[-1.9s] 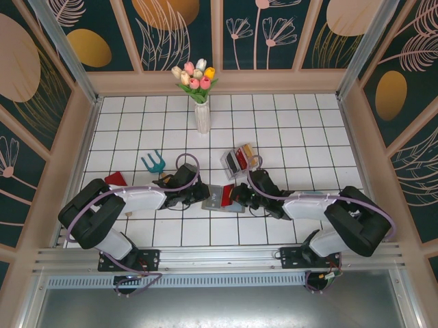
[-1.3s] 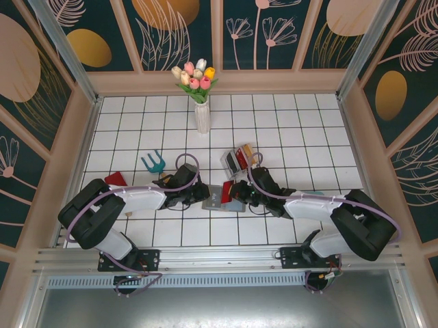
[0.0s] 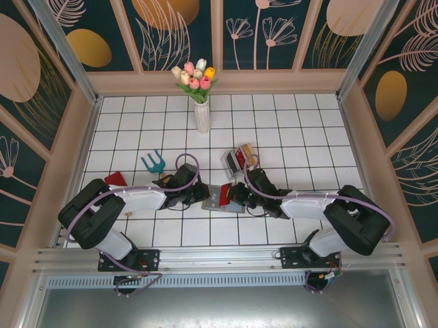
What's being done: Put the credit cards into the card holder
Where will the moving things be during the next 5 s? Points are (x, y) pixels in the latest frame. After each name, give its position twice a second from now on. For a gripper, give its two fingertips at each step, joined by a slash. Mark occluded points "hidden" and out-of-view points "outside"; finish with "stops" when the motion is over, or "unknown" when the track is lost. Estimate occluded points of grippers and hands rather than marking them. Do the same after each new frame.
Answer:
red credit card: (226, 194) (223, 197) (226, 197) (222, 196) (220, 196) (218, 197) (219, 198) (220, 200) (217, 200) (214, 199) (211, 198)
robot's right gripper: (229, 193)/(229, 193) (227, 196)/(228, 197) (230, 196)/(230, 197) (227, 197)/(227, 197) (225, 197)/(225, 197) (224, 199)/(224, 199) (223, 198)/(224, 198) (226, 201)/(226, 201) (221, 200)/(221, 200) stops

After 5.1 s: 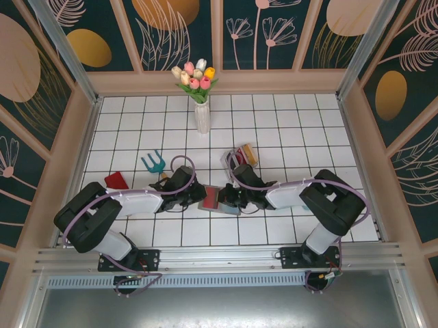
robot's left gripper: (201, 195)/(205, 194) (195, 197)/(201, 194) (212, 193)/(216, 192) (211, 195)/(215, 194) (209, 194)/(213, 193) (206, 178)/(214, 175) (218, 161)/(228, 156) (219, 167)/(228, 162) stops
robot's right gripper: (218, 199)/(219, 199) (221, 195)/(225, 196) (226, 197)/(228, 198) (234, 195)/(236, 195) (239, 183)/(243, 184) (252, 156)/(258, 157) (252, 148)/(264, 148) (250, 151)/(261, 150) (248, 151)/(259, 149) (250, 150)/(258, 148) (252, 148)/(255, 147)

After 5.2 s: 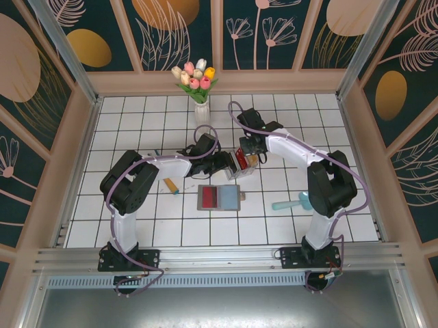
orange credit card with black stripe: (249, 155) (250, 154) (247, 149) (243, 143) (236, 142) (230, 141) (228, 141) (228, 141) (228, 142) (227, 143) (224, 146)
orange credit card: (250, 154) (250, 154) (248, 149) (243, 143) (237, 142) (231, 141) (230, 140) (232, 140) (235, 139) (241, 136) (248, 143)
robot's left gripper: (220, 166)/(228, 162) (220, 166)/(228, 162) (215, 166)/(226, 160) (212, 147)/(222, 138) (228, 139)/(229, 134) (228, 139)/(228, 138) (228, 140)/(228, 138) (228, 140)/(228, 138) (228, 141)/(228, 139) (227, 141)/(227, 140) (223, 145)/(223, 145)
robot's right gripper: (252, 147)/(253, 147) (252, 146)/(253, 146) (251, 140)/(252, 140) (245, 139)/(245, 139) (235, 135)/(235, 135) (232, 137)/(236, 138) (232, 139)/(233, 139) (237, 137)/(239, 138) (240, 135)/(241, 136) (245, 134)/(245, 134) (253, 139)/(253, 139)

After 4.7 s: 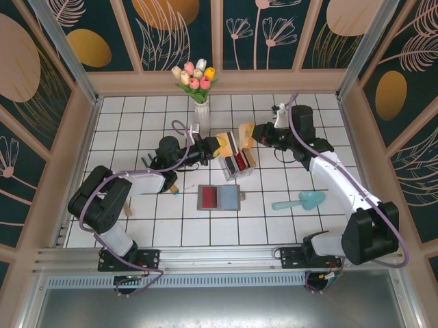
orange credit card: (247, 135) (248, 148) (250, 155) stops
orange credit card with black stripe: (227, 144) (223, 147) (222, 149) (224, 149) (226, 148) (226, 145) (227, 145) (229, 145) (232, 144) (235, 141) (241, 139)
robot's right gripper: (251, 132)/(251, 132) (251, 144)/(251, 144) (250, 151)/(250, 151) (247, 150)/(256, 149) (238, 132)/(246, 134) (230, 141)/(236, 143) (230, 141)/(231, 141) (234, 141)/(234, 142) (237, 139)/(238, 140) (239, 138)/(240, 139) (242, 136)/(243, 136)

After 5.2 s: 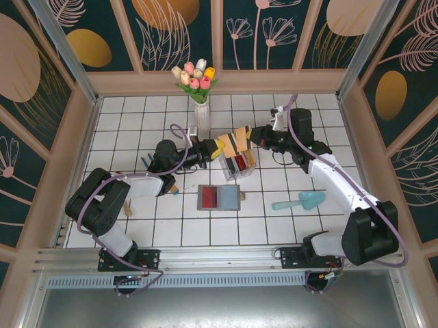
orange credit card with black stripe: (228, 146) (226, 149) (224, 151) (224, 152) (226, 153) (228, 154) (227, 155) (226, 159) (219, 175) (213, 188) (213, 193)
orange credit card with black stripe: (244, 139) (249, 145) (249, 152) (249, 156) (248, 156) (248, 156) hidden (248, 156) stops
robot's left gripper: (223, 145)/(223, 145) (219, 148)/(219, 147) (218, 152)/(218, 152) (219, 151)/(219, 151) (221, 152)/(221, 152) (222, 153)/(222, 153) (221, 155)/(222, 153) (221, 157)/(221, 156) (216, 165)/(216, 165) (208, 187)/(209, 187) (209, 191)/(209, 190)
robot's right gripper: (248, 135)/(248, 135) (254, 140)/(254, 140) (251, 148)/(251, 148) (247, 152)/(253, 151) (246, 134)/(255, 136) (231, 154)/(236, 155) (231, 156)/(231, 156) (231, 158)/(232, 159) (240, 165)/(248, 168) (238, 187)/(251, 190) (238, 193)/(251, 196)

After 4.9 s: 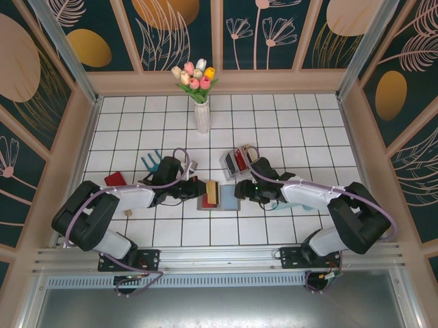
orange credit card with black stripe: (213, 193) (216, 195) (218, 198) (222, 197) stops
robot's left gripper: (209, 190)/(209, 190) (210, 194)/(210, 194) (214, 197)/(214, 197) (218, 196)/(218, 196) (219, 196)/(221, 194) (208, 193)/(217, 190) (192, 181)/(204, 176) (201, 173)/(211, 166) stops
robot's right gripper: (238, 193)/(252, 196) (241, 194)/(246, 195) (239, 193)/(241, 194) (239, 194)/(240, 194) (239, 194)/(240, 194) (237, 192)/(246, 194) (235, 163)/(244, 164) (229, 159)/(238, 157) (230, 161)/(239, 158) (234, 160)/(242, 157) (236, 158)/(240, 157)

